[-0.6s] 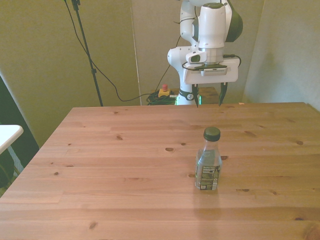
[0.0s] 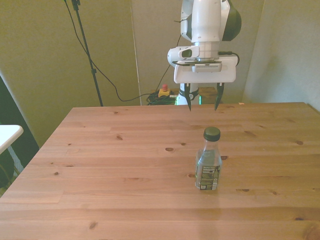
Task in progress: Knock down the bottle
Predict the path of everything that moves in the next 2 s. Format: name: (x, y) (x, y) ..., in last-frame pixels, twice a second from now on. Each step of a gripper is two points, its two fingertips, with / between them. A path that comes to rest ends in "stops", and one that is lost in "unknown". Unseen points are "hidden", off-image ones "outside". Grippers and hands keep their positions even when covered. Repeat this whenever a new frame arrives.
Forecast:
clear plastic bottle with green cap: (209, 162) (209, 162) (209, 164) (210, 167) (210, 170)
robot gripper: (190, 110)/(215, 110) (189, 120)/(209, 120) (196, 131)/(209, 131) (207, 142)/(213, 142) (213, 149)/(216, 149)

